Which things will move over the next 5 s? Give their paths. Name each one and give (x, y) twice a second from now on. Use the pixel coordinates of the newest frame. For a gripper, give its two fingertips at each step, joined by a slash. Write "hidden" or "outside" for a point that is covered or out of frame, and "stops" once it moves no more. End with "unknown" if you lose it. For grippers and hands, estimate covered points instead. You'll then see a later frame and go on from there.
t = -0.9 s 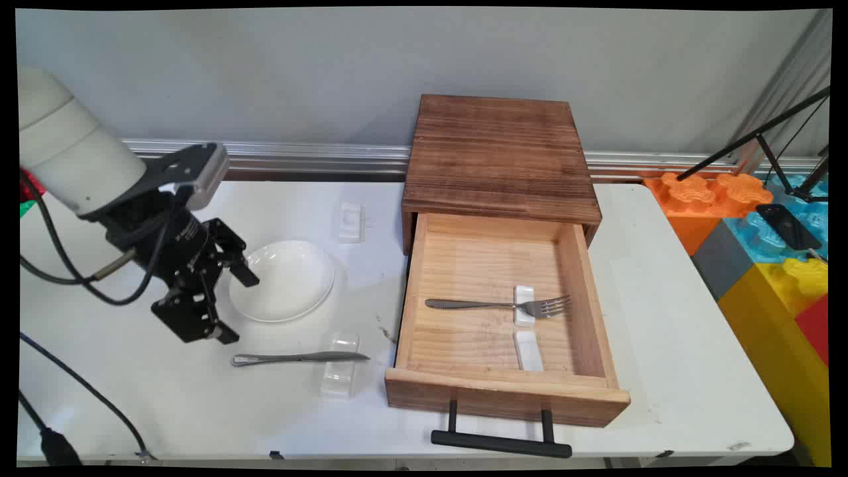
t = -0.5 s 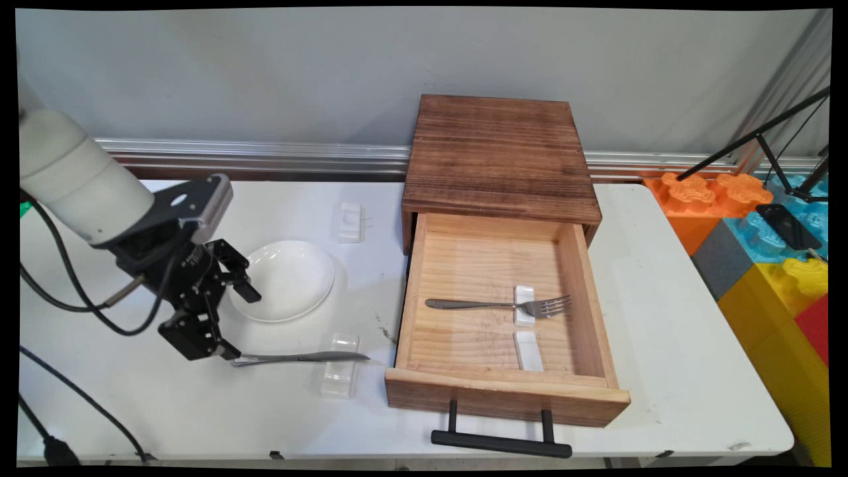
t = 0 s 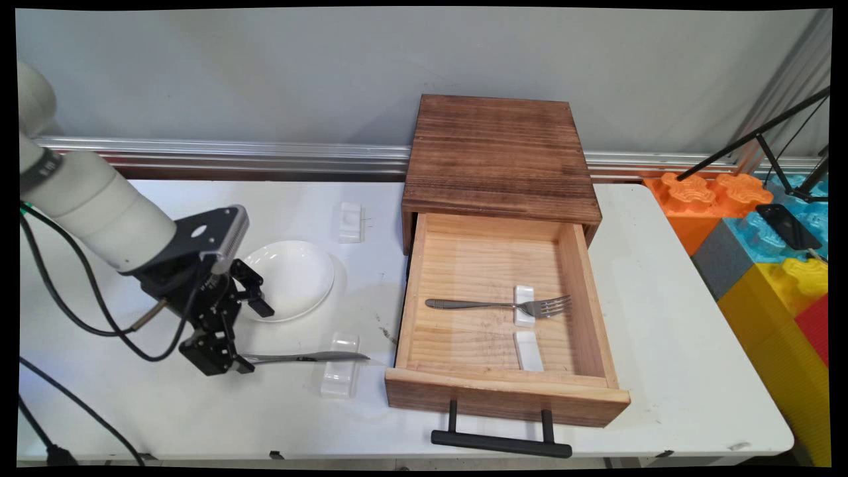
silver table knife: (299, 358) (299, 358) (299, 358) (299, 358) (299, 358) (298, 357) (294, 348) (283, 322) (310, 299) (337, 277) (393, 273)
black robot gripper: (250, 370)/(270, 313) (268, 376)/(285, 320) (279, 378)/(294, 323) (289, 378)/(302, 327) (292, 370)/(300, 341) (294, 361)/(298, 353) (290, 352)/(293, 344) (277, 326)/(281, 318) (303, 304)/(307, 296) (328, 283)/(332, 274) (384, 281)/(388, 271)

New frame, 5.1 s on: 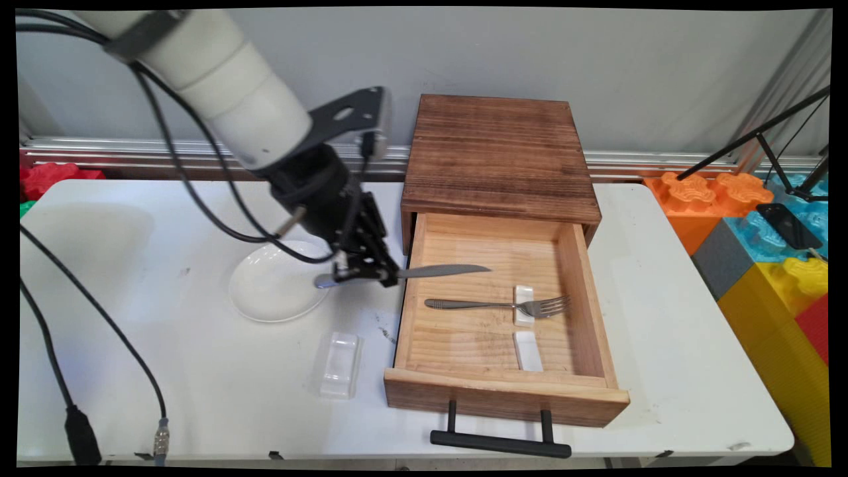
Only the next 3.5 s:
silver table knife: (403, 274) (454, 292) (488, 306) (502, 319) (505, 332) (502, 342) (500, 350) (498, 355)
black robot gripper: (394, 282)/(398, 272) (444, 299)/(446, 290) (481, 314)/(482, 303) (495, 326)/(496, 316) (496, 339)/(496, 330) (494, 348)/(494, 339) (496, 357)/(494, 335) (498, 363)/(494, 329)

